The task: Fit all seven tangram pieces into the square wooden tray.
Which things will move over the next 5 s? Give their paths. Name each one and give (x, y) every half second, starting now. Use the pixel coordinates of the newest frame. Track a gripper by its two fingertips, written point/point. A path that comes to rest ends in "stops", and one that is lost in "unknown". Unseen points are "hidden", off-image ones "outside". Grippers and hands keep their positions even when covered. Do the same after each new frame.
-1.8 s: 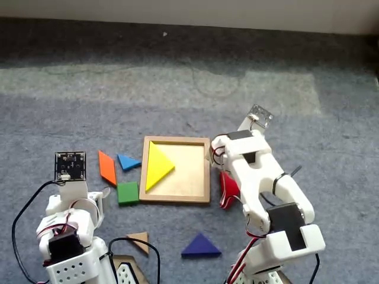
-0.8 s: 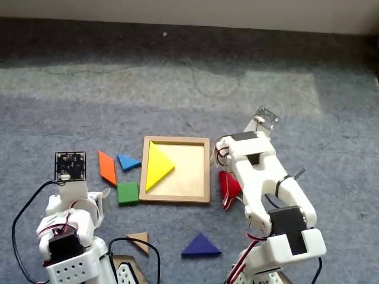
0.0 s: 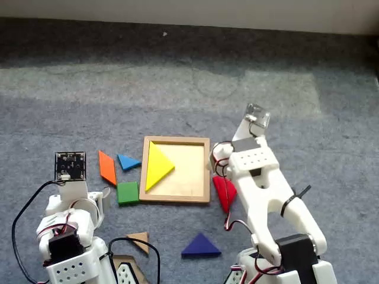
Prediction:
large red triangle: (229, 186) (229, 186) (230, 186) (233, 187) (234, 187) (231, 177) (216, 165) (195, 157) (189, 155) (187, 155) (185, 154)
right gripper: (214, 170)/(238, 177) (208, 175)/(235, 182) (207, 179)/(235, 186) (212, 182)/(239, 190) (215, 182)/(240, 190) (209, 180)/(236, 178) (197, 175)/(221, 163) (184, 172)/(199, 152) (185, 172)/(197, 150) (190, 170)/(202, 150) (194, 168)/(207, 150)

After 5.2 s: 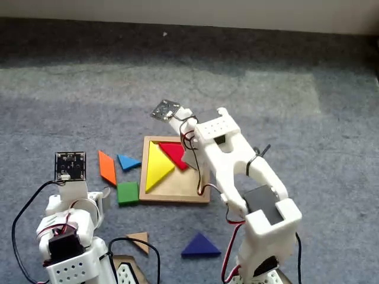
large red triangle: (182, 153) (174, 151) stops
orange parallelogram: (107, 168) (107, 168) (107, 168) (107, 168) (107, 168) (107, 168) (107, 168) (107, 169) (110, 170) (130, 166) (166, 170)
left gripper: (105, 207)/(84, 210) (105, 207)/(84, 210) (105, 207)/(84, 210) (102, 202)/(81, 206) (99, 198)/(77, 202) (105, 187)/(78, 188) (114, 176)/(89, 176) (116, 171)/(94, 170) (121, 170)/(102, 166) (140, 168)/(122, 162) (174, 174)/(159, 165)
right gripper: (190, 166)/(203, 150) (186, 160)/(201, 148) (218, 146)/(238, 144) (232, 170)/(252, 169) (246, 194)/(266, 194) (246, 196)/(266, 196) (246, 196)/(266, 196) (246, 196)/(266, 196) (252, 196)/(272, 197) (267, 194)/(286, 200) (279, 193)/(297, 202)

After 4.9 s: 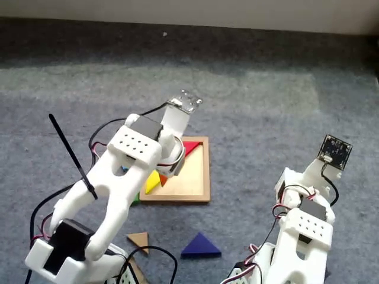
orange parallelogram: (165, 167) (172, 180) (174, 183) (174, 184) (173, 184) (172, 184) (171, 184) (168, 187) stops
left gripper: (174, 172)/(158, 163) (178, 185)/(167, 173) (176, 191)/(170, 176) (175, 183)/(168, 170) (174, 183)/(168, 172) (174, 182)/(167, 173) (172, 182)/(166, 174) (165, 185)/(158, 177) (147, 180)/(138, 171) (131, 175)/(120, 163) (130, 174)/(119, 161)

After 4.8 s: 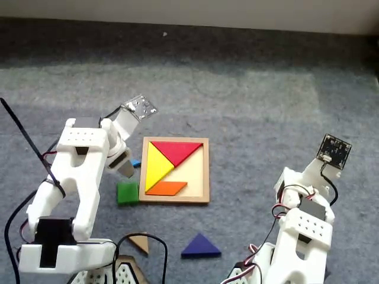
small light blue triangle: (127, 162) (129, 161) (131, 160) (131, 157) (137, 158) (164, 188) (166, 190) (167, 191) stops
left gripper: (130, 175)/(118, 162) (131, 172)/(121, 159) (131, 170)/(123, 157) (131, 166)/(125, 153) (136, 166)/(130, 153) (161, 195)/(157, 183) (165, 195)/(158, 184) (164, 192)/(157, 182) (163, 189)/(156, 181) (163, 185)/(157, 178) (172, 177)/(165, 170)

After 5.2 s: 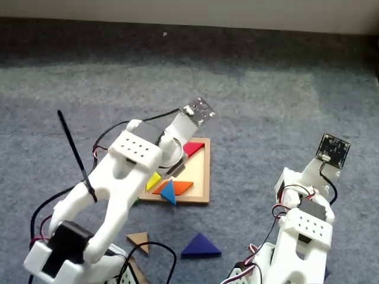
small light blue triangle: (169, 192) (169, 192) (169, 185) (169, 180) (169, 180) (169, 185) (169, 186) (168, 186) (172, 182) (172, 180) (177, 176)
left gripper: (176, 173)/(168, 167) (166, 199)/(159, 192) (163, 197)/(157, 191) (163, 189)/(157, 183) (154, 177)/(147, 172) (170, 178)/(163, 172) (180, 180)/(173, 174) (182, 188)/(175, 181) (167, 196)/(160, 189) (165, 185)/(158, 179) (168, 181)/(161, 175)

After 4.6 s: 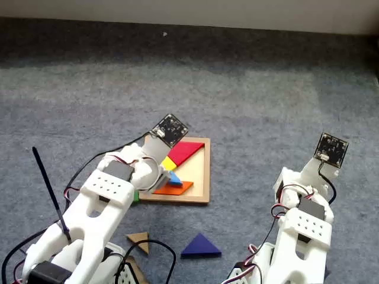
small light blue triangle: (172, 179) (178, 175) (184, 170) (186, 169) (187, 170) (187, 170) (187, 171) hidden (179, 178) stops
left gripper: (165, 183)/(158, 177) (169, 180)/(162, 174) (173, 178)/(166, 172) (178, 173)/(172, 168) (178, 182)/(171, 176) (179, 176)/(173, 171) (192, 174)/(185, 169) (186, 182)/(179, 177) (149, 176)/(141, 173) (130, 192)/(121, 184) (123, 207)/(116, 193)

